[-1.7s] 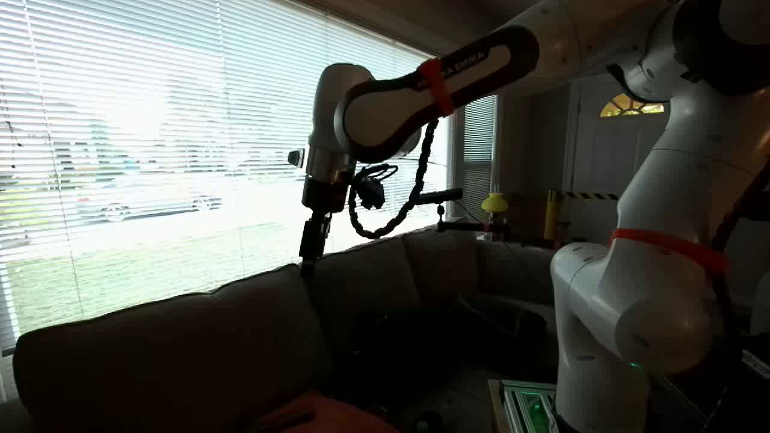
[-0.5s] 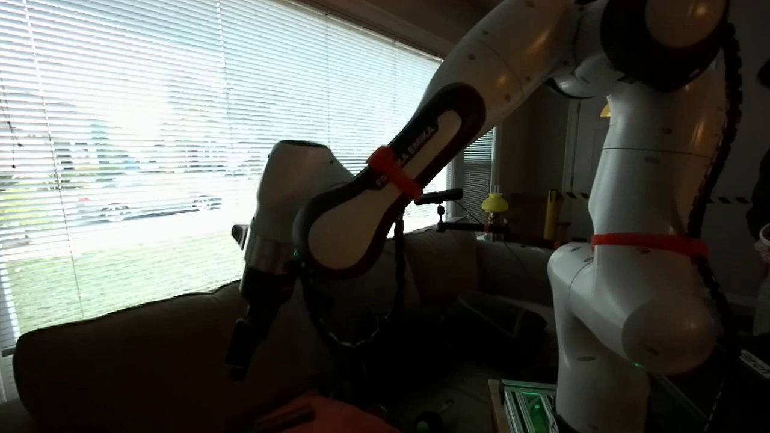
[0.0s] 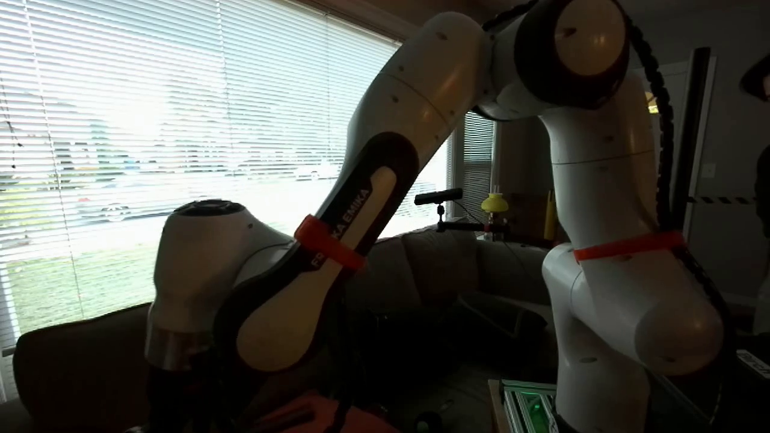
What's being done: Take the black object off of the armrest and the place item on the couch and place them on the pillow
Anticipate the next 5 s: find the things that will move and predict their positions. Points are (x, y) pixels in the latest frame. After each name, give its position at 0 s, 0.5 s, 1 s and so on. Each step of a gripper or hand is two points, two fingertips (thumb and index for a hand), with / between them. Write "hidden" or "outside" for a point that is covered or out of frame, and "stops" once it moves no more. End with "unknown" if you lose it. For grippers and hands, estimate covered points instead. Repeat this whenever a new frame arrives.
human hand: outside (695, 192)/(691, 202) (703, 198)/(697, 208) (711, 204)/(703, 214) (718, 207)/(708, 217) (715, 196)/(705, 204) (718, 201)/(708, 210) (713, 209)/(703, 219) (709, 217)/(698, 227) (705, 224)/(694, 233) (703, 232)/(693, 241)
gripper: (200, 428)/outside outside outside outside outside outside outside outside outside outside outside

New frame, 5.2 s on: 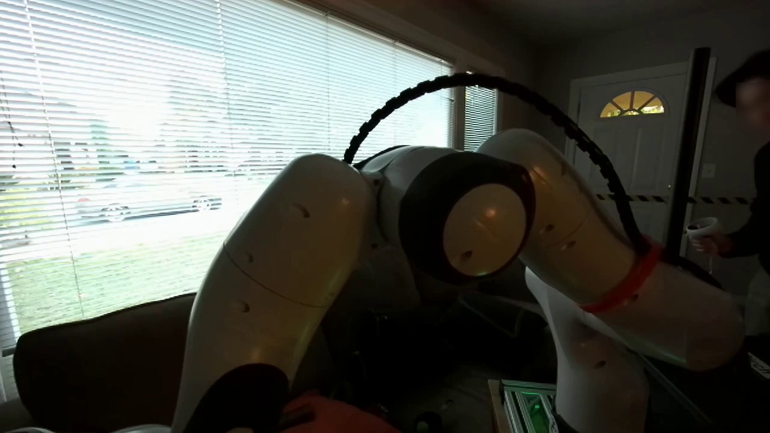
human hand: (703, 236)/(693, 244) (705, 232)/(694, 241) (698, 209)/(691, 219) (692, 210)/(687, 219) (698, 203)/(691, 215) (718, 202)/(706, 212) (702, 217)/(692, 227) (677, 237)/(669, 245) (682, 232)/(673, 240) (700, 215)/(690, 223) (719, 198)/(706, 207)
gripper: outside outside outside outside outside outside (311, 391)/(296, 404) (306, 421)/(291, 431) outside outside (301, 420)/outside

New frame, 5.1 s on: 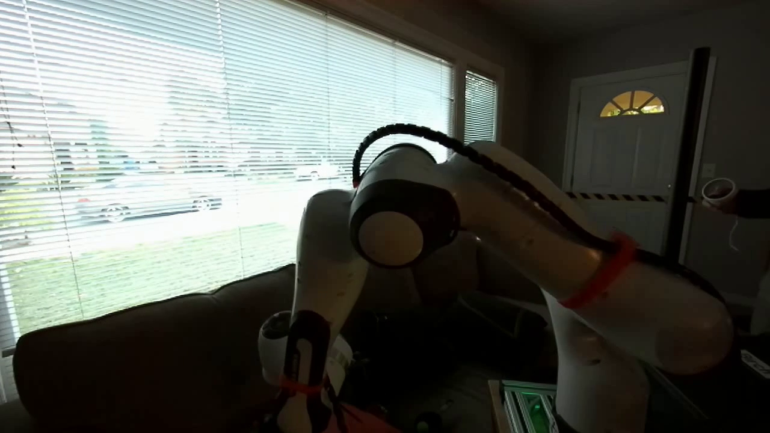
human hand: (722, 196)/(709, 204) outside outside outside (758, 177)/(747, 189) (742, 185)/(728, 198) (719, 194)/(705, 208) (722, 206)/(707, 220) (753, 197)/(740, 206) (749, 213)/(735, 221) (739, 233)/(725, 242)
gripper: (305, 408)/outside (342, 338)/(316, 364) (407, 313)/(383, 336) (467, 301)/(443, 319) (480, 302)/(456, 318) (482, 298)/(460, 317) (487, 302)/(463, 318) (463, 326)/(438, 338) (456, 346)/(429, 354) (457, 346)/(430, 354) (471, 345)/(446, 352)

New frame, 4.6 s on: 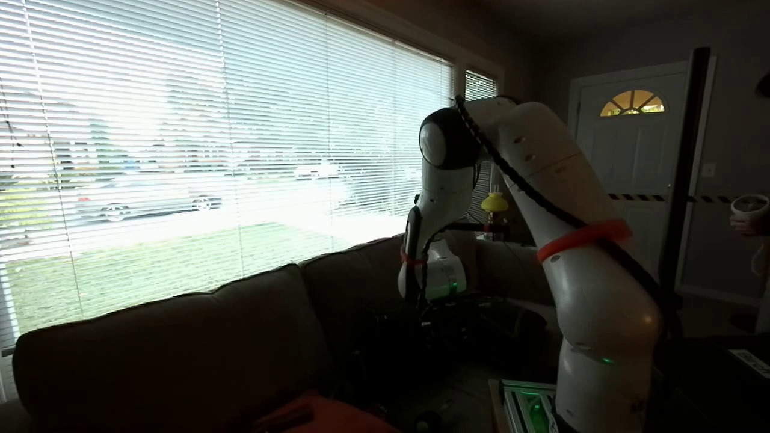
human hand: (747, 216)/(733, 225) (737, 238)/(724, 246) (730, 248)/(717, 256) (727, 242)/(714, 250) (724, 236)/(711, 243) (713, 217)/(701, 227) (715, 219)/(703, 228) (713, 223)/(702, 233) (712, 224)/(701, 233) (713, 221)/(701, 231) (707, 215)/(697, 225)
gripper: (460, 345)/(434, 353) (470, 349)/(446, 355) (465, 376)/(440, 381) (467, 387)/(441, 389) (461, 396)/(436, 396) (457, 394)/(432, 394) (462, 392)/(437, 391) (459, 412)/(433, 410) (460, 418)/(438, 416) (451, 419)/(444, 418) (447, 418)/(446, 418)

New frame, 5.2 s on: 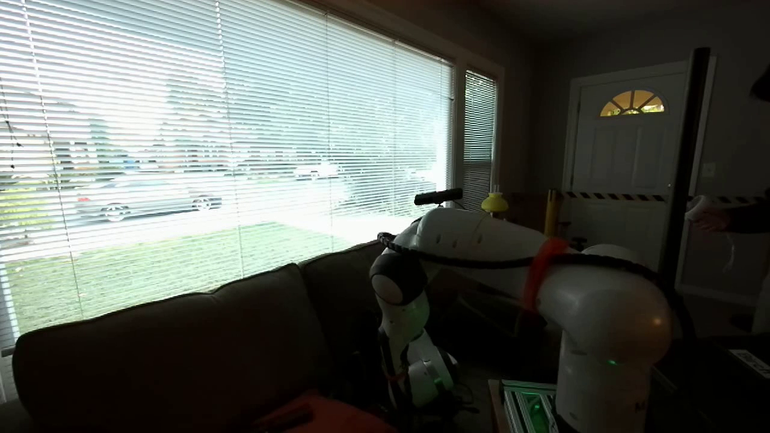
human hand: (703, 210)/(694, 220) (697, 214)/(689, 222) (691, 219)/(685, 228) (688, 220)/(682, 229) (689, 220)/(683, 229) (693, 218)/(686, 226) (693, 218)/(686, 226) (693, 218)/(686, 226) (689, 216)/(682, 225) (680, 222)/(673, 231) (688, 225)/(680, 235)

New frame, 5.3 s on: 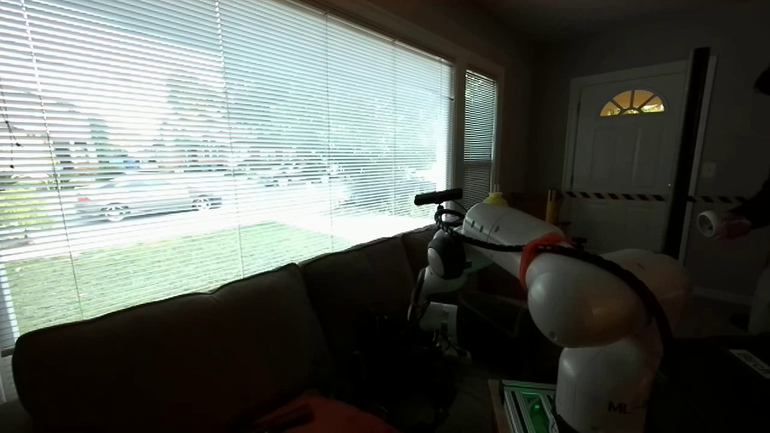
small dark rounded object: (427, 409) (424, 410) (405, 411) (385, 412) (365, 413) (342, 415) (319, 417) (301, 416) (294, 418) stops
human hand: (723, 223)/(715, 233) (734, 221)/(725, 232) (726, 217)/(716, 227) (715, 211)/(706, 222) (706, 206)/(698, 217) (706, 202)/(698, 213) (706, 198)/(698, 209) (702, 196)/(695, 206) (701, 193)/(694, 204) (711, 185)/(701, 193) (718, 178)/(706, 185)
gripper: (441, 421)/(440, 421) (439, 425)/(438, 425) (428, 425)/(427, 426) (405, 418)/(404, 418) (385, 417)/(384, 417) (360, 414)/(359, 414) (343, 416)/(341, 416) (325, 419)/(324, 419) (323, 417)/(318, 417) (332, 411)/(316, 410) (349, 404)/(329, 401)

